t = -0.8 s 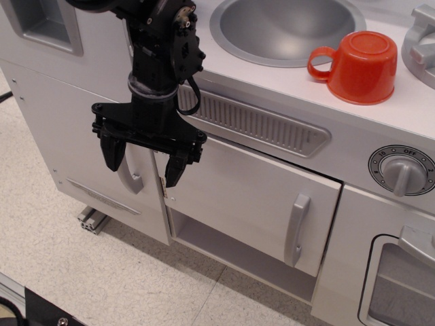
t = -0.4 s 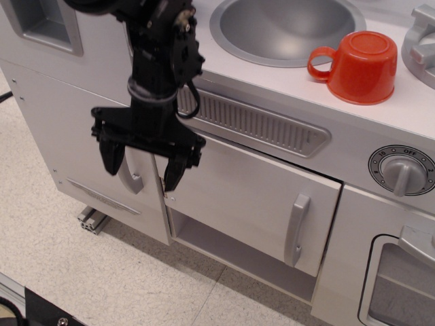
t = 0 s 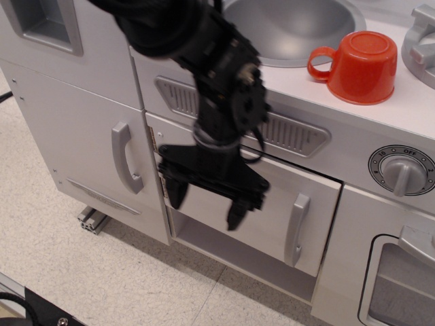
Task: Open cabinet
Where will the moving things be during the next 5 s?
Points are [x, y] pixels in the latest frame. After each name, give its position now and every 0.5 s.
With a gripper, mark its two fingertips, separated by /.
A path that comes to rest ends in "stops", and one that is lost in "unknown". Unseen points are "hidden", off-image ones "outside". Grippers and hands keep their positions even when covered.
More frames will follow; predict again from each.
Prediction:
white cabinet door with gray handle: [242, 196] [242, 196] [242, 196] [242, 196] [236, 203] [228, 213] [226, 215] [226, 215] [225, 216] [206, 225] [158, 239]
black robot gripper: [175, 208]/[232, 230] [214, 213]/[265, 234] [252, 219]/[297, 237] [275, 225]/[306, 238] [269, 241]/[287, 249] [221, 239]/[251, 255] [197, 214]/[249, 242] [244, 187]/[300, 211] [259, 196]/[312, 219] [233, 214]/[281, 239] [176, 222]/[221, 250]

